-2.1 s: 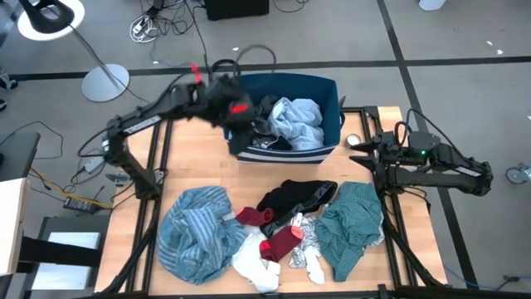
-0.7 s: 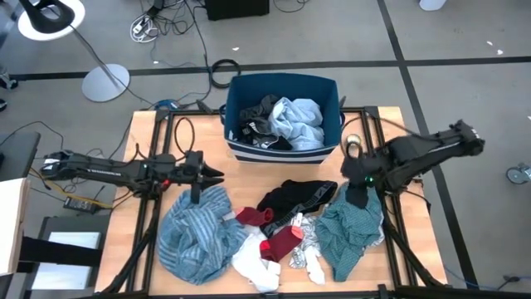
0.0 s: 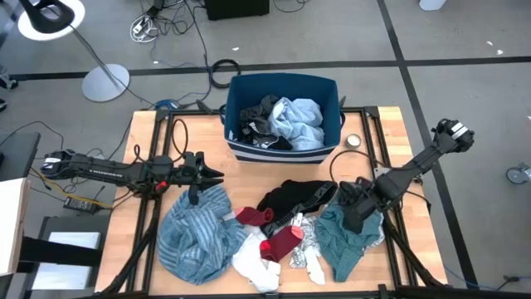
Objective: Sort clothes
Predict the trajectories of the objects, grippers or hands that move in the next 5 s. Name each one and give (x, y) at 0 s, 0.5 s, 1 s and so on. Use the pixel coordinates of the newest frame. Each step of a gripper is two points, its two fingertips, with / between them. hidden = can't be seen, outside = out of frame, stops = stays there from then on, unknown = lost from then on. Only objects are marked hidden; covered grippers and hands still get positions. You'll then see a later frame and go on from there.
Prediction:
green checked shirt: (348, 229) (345, 232) (309, 179) (280, 108) (279, 104) (283, 117) (285, 125) stops
robot's left gripper: (224, 175)/(224, 180) (224, 175)/(224, 180) (224, 175)/(224, 181) (224, 176)/(224, 181) (224, 176)/(224, 181) (224, 174)/(224, 179) (224, 174)/(224, 179) (224, 177)/(224, 182) (213, 192)/(213, 197) (208, 221)/(210, 227) (217, 228)/(217, 228)
robot's right gripper: (345, 214)/(347, 205) (342, 199)/(342, 198) (316, 144)/(316, 144) (294, 39)/(294, 39) (287, 64)/(288, 63) (302, 95)/(306, 88) (349, 122)/(353, 113) (336, 177)/(337, 168) (326, 186)/(327, 177) (326, 187)/(327, 177) (318, 196)/(319, 188)

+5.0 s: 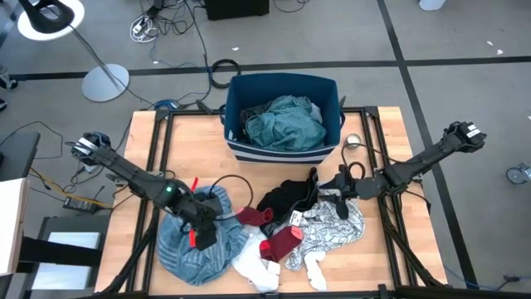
blue striped towel: (199, 237) (200, 235) (200, 236) (200, 236) (199, 235) (201, 221) (222, 163) (245, 106) (258, 106) (259, 126) (258, 137)
dark red sock: (254, 217) (254, 217) (254, 217) (254, 217) (254, 217) (255, 215) (251, 205) (247, 200) stops
robot's left gripper: (217, 228)/(217, 228) (222, 210)/(222, 210) (218, 207)/(222, 216) (217, 229)/(221, 237) (210, 242)/(210, 244) (201, 187)/(201, 187) (218, 111)/(218, 111) (233, 8)/(233, 8) (280, 12)/(280, 12) (274, 87)/(274, 88) (266, 120)/(270, 124)

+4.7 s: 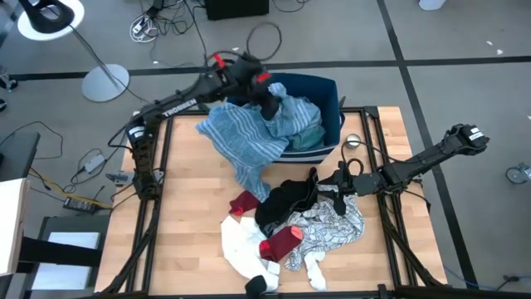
blue striped towel: (257, 133) (258, 138) (258, 136) (258, 136) (258, 136) (258, 136) (258, 136) (260, 127) (264, 116) (268, 117) (270, 121)
robot's left gripper: (278, 100)/(279, 101) (268, 116)/(272, 121) (256, 98)/(260, 106) (222, 131)/(227, 138) (223, 156)/(227, 161) (230, 161)/(233, 166) (241, 164)/(241, 165) (255, 131)/(255, 131) (282, 56)/(282, 56) (285, 99)/(285, 100) (271, 131)/(274, 136)

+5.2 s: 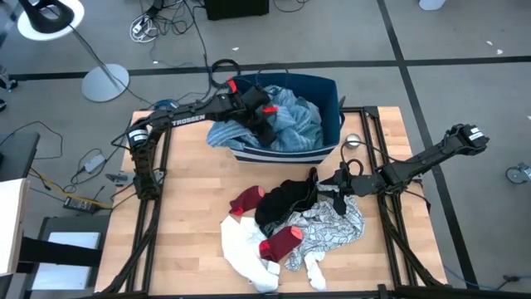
black garment with tag: (288, 202) (288, 202) (288, 202) (288, 202) (288, 202) (288, 202) (288, 202) (288, 202) (288, 202) (288, 200) (289, 186)
robot's left gripper: (270, 128)/(273, 134) (261, 111)/(265, 116) (257, 126)/(260, 131) (258, 137)/(261, 142) (274, 116)/(277, 121) (262, 110)/(265, 117) (237, 127)/(239, 135) (216, 160)/(217, 167) (217, 171)/(217, 177) stops
robot's right gripper: (318, 192)/(320, 184) (319, 192)/(320, 184) (318, 192)/(320, 183) (317, 193)/(319, 184) (317, 193)/(318, 184) (317, 196)/(319, 188) (318, 200)/(319, 192) (313, 200)/(313, 191) (303, 200)/(302, 191) (302, 200)/(302, 198) (298, 149)/(298, 149)

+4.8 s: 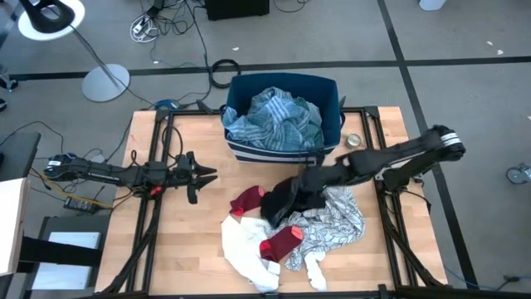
blue striped towel: (275, 122) (275, 122) (275, 122) (275, 122) (275, 122) (275, 122) (275, 122) (275, 122) (270, 122) (261, 122) (264, 114)
black garment with tag: (289, 198) (291, 168) (293, 139) (294, 122) (296, 125) (298, 127) (298, 128) (299, 128) (296, 131) (292, 135) (294, 122)
blue fabric basket: (283, 118) (283, 118) (283, 118) (283, 118) (283, 118) (283, 118) (283, 118) (283, 118) (280, 119) (275, 120) (276, 110)
robot's right gripper: (299, 178)/(299, 178) (297, 93)/(297, 93) (313, 44)/(313, 44) (287, 102)/(288, 100) (275, 131)/(280, 124) (282, 116)/(288, 109) (305, 106)/(311, 98) (317, 119)/(322, 112) (279, 163)/(279, 154) (256, 194)/(255, 185) (266, 163)/(267, 153)

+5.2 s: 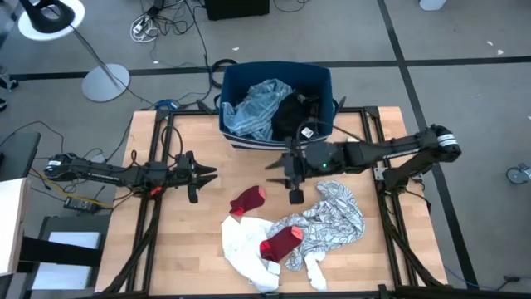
blue striped towel: (265, 110) (265, 110) (265, 110) (265, 110) (265, 110) (265, 110) (265, 116) (266, 125) (267, 134) (267, 128) (268, 121)
black garment with tag: (295, 117) (295, 117) (295, 117) (295, 117) (295, 117) (295, 117) (296, 123) (299, 132) (301, 142) (300, 136) (300, 130)
dark red sock: (247, 200) (247, 200) (247, 200) (259, 161) (271, 121) (283, 115) (289, 122) (290, 131) (291, 140) (292, 134) (292, 127)
blue fabric basket: (276, 105) (276, 105) (276, 105) (276, 105) (276, 105) (276, 105) (277, 111) (279, 121) (281, 131) (280, 124) (280, 118)
robot's left gripper: (217, 170)/(217, 175) (217, 170)/(217, 176) (217, 173)/(217, 179) (217, 172)/(217, 178) (217, 171)/(217, 177) (217, 172)/(217, 178) (217, 184)/(215, 190) stops
robot's right gripper: (266, 179)/(265, 169) (257, 202)/(256, 194) (259, 205)/(259, 197) (261, 194)/(261, 193) (275, 126)/(275, 126) (292, 108)/(298, 102) (289, 148)/(293, 134) (283, 148)/(284, 142) (287, 164)/(287, 164) (286, 156)/(286, 154) (290, 156)/(292, 146)

